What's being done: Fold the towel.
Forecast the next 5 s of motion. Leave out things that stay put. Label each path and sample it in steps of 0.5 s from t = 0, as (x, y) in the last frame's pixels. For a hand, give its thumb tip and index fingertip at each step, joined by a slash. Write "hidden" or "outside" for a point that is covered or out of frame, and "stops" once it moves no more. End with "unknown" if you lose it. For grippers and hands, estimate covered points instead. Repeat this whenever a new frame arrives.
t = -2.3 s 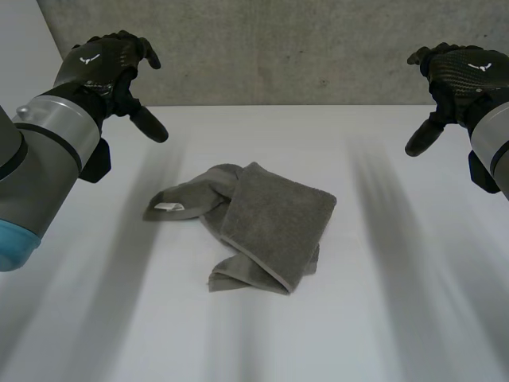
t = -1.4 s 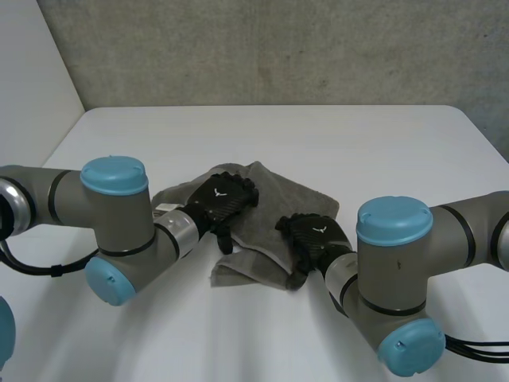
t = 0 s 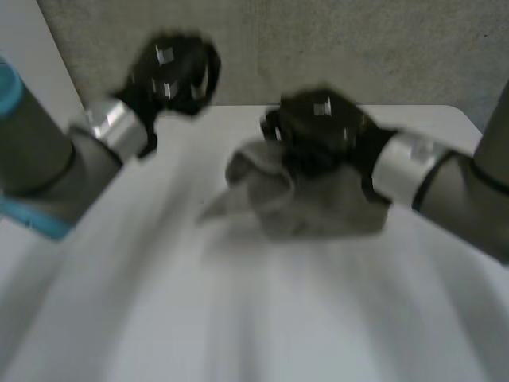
grey towel: (304, 195) (325, 239) (331, 247) (329, 243) (320, 238) (302, 236) (288, 235) (287, 233) (287, 232) (291, 231) (280, 178)
left hand: (193, 110)/(212, 89) (263, 237)/(281, 202) (292, 269)/(310, 236) (289, 278)/(303, 247) (276, 274)/(289, 244) (254, 267)/(270, 236) (243, 261)/(258, 229) (251, 286)/(267, 250) (246, 290)/(262, 253) (220, 239)/(230, 210) (177, 118)/(182, 87)
right hand: (288, 166)/(268, 137) (397, 258)/(355, 197) (409, 294)/(370, 211) (377, 286)/(357, 228) (361, 260)/(349, 232) (357, 252)/(340, 226) (355, 248)/(332, 226) (359, 253)/(341, 227) (360, 251)/(346, 226) (360, 250)/(346, 215) (380, 156)/(359, 124)

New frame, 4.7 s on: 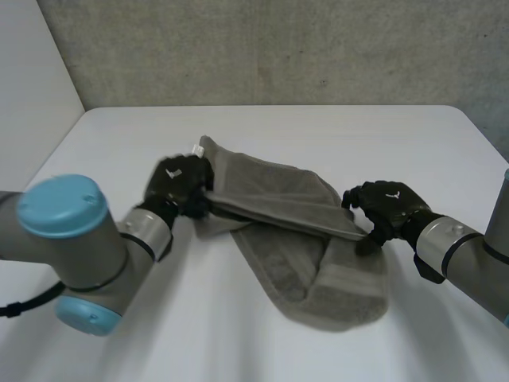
grey towel: (294, 231) (270, 143) (243, 255) (245, 255) (253, 207) (262, 126) (258, 200) (257, 199) (258, 199) (260, 197) (259, 193)
left hand: (204, 210)/(210, 187) (159, 57)/(163, 20) (171, 234)/(178, 212) (183, 236)/(191, 213) (175, 194)/(183, 171) (155, 121)/(163, 99) (164, 232)/(177, 208) (169, 232)/(185, 206) (178, 209)/(186, 186) (159, 198)/(163, 173) (129, 189)/(135, 165)
right hand: (360, 249)/(347, 207) (394, 94)/(367, 68) (330, 247)/(305, 226) (342, 252)/(320, 234) (340, 205)/(319, 187) (328, 123)/(306, 103) (334, 261)/(311, 240) (350, 252)/(331, 234) (349, 251)/(330, 232) (350, 244)/(331, 226) (353, 230)/(336, 212)

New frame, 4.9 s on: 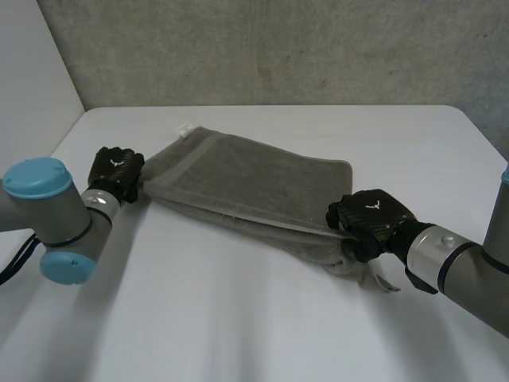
grey towel: (259, 197) (256, 180) (253, 169) (248, 166) (255, 195) (253, 197) (252, 186) (262, 202) (261, 198) stops
left hand: (133, 199)/(139, 175) (114, 147)/(119, 127) (107, 130)/(111, 112) (116, 164)/(123, 146) (122, 207)/(129, 190) (105, 208)/(111, 192) (104, 190)/(107, 176) (116, 180)/(119, 166) (128, 167)/(132, 154) (135, 166)/(137, 134) (137, 180)/(139, 135)
right hand: (349, 246)/(332, 228) (368, 167)/(350, 149) (369, 135)/(351, 117) (347, 172)/(328, 154) (356, 256)/(340, 238) (364, 258)/(351, 241) (395, 203)/(384, 187) (400, 184)/(385, 170) (390, 163)/(374, 149) (386, 155)/(362, 118) (386, 169)/(360, 124)

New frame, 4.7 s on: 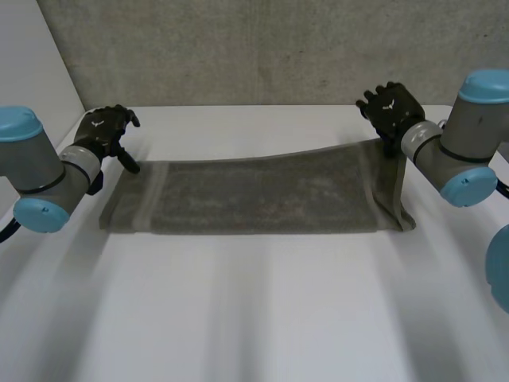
grey towel: (261, 193) (259, 195) (256, 196) (255, 197) (258, 197) (268, 199) (294, 201) (287, 200) (253, 210) (251, 210) (247, 209)
left hand: (136, 169)/(138, 125) (137, 187)/(140, 142) (138, 205)/(142, 160) (139, 220)/(143, 174) (140, 222)/(144, 177) (140, 223)/(144, 177) (140, 223)/(144, 177) (141, 223)/(145, 177) (152, 222)/(159, 173) (192, 204)/(206, 149) (178, 194)/(181, 150)
right hand: (388, 155)/(359, 103) (385, 179)/(360, 138) (381, 202)/(362, 173) (383, 219)/(368, 200) (401, 209)/(392, 191) (421, 207)/(416, 186) (420, 177)/(412, 160) (324, 137)/(306, 113) (231, 219)/(195, 155) (328, 240)/(298, 180) (324, 260)/(300, 202)

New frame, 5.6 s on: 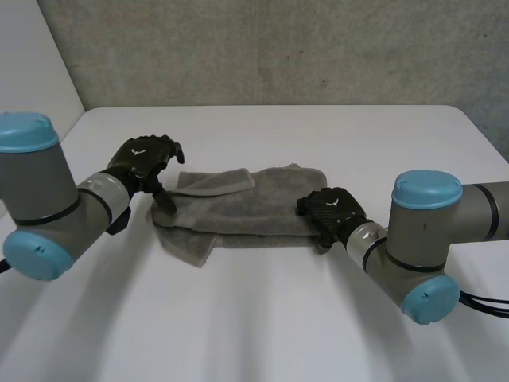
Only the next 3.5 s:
grey towel: (241, 210) (241, 210) (240, 201) (240, 185) (245, 201) (274, 213) (295, 219) (282, 220)
left hand: (172, 211)/(181, 162) (168, 220)/(180, 186) (172, 185)/(185, 160) (183, 118)/(195, 93) (175, 195)/(190, 168) (167, 234)/(187, 198) (163, 229)/(184, 182) (165, 201)/(182, 148)
right hand: (321, 248)/(301, 213) (318, 244)/(300, 215) (317, 234)/(302, 209) (319, 222)/(307, 194) (321, 226)/(307, 198) (354, 230)/(339, 201) (352, 224)/(333, 197) (280, 205)/(257, 182)

